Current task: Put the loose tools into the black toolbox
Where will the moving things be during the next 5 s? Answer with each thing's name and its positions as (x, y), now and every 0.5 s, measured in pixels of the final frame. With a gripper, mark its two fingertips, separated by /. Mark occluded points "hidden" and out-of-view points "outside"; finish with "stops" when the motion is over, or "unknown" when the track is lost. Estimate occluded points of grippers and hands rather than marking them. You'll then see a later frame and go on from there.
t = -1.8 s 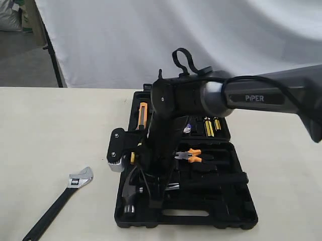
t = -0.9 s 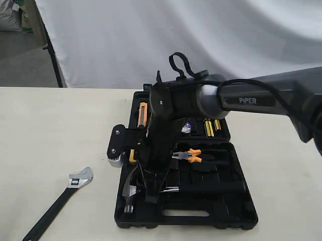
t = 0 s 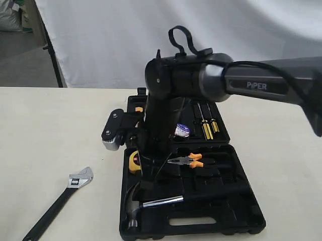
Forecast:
adjustable wrench with black handle: (59, 204) (59, 204) (59, 204) (59, 204) (59, 204) (59, 204) (78, 208) (101, 213) (106, 213) stops
robot's right gripper: (146, 177)/(146, 177) (171, 186)/(171, 186) (173, 167)/(173, 167) (185, 205)/(185, 205) (137, 168)/(137, 168) (74, 169)/(74, 169) (35, 203)/(64, 171) (82, 236)/(95, 193) (71, 218)/(97, 175) (68, 240)/(102, 206) (72, 235)/(111, 210)

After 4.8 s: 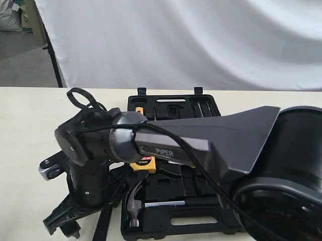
adjustable wrench with black handle: (106, 213) (102, 215) (98, 216) (96, 217) (89, 220) (126, 200) (191, 166) (202, 170) (202, 175) (197, 180) (195, 184)
robot's right gripper: (74, 238)/(112, 208) (70, 240)/(108, 212) (64, 238)/(100, 205) (72, 232)/(98, 212) (77, 230)/(86, 218) (56, 192)/(66, 179) (175, 173)/(178, 162) (196, 175)/(196, 165) (198, 181)/(197, 170) (191, 188)/(190, 178) (190, 197)/(189, 173)

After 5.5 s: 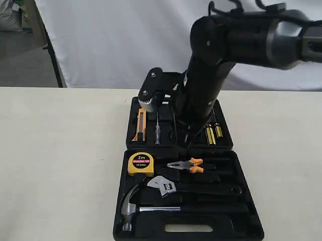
claw hammer with black grip: (181, 209) (181, 209) (181, 209) (181, 207) (182, 202) stops
adjustable wrench with black handle: (193, 188) (192, 188) (192, 188) (192, 184) (192, 180) stops
robot's right gripper: (178, 146)/(182, 131) (199, 185)/(199, 185) (199, 171)/(199, 171) (204, 191)/(204, 191) (201, 162)/(202, 161) (203, 186)/(203, 185) (197, 134)/(198, 134) (228, 148)/(229, 148) (299, 176)/(299, 176) outside outside

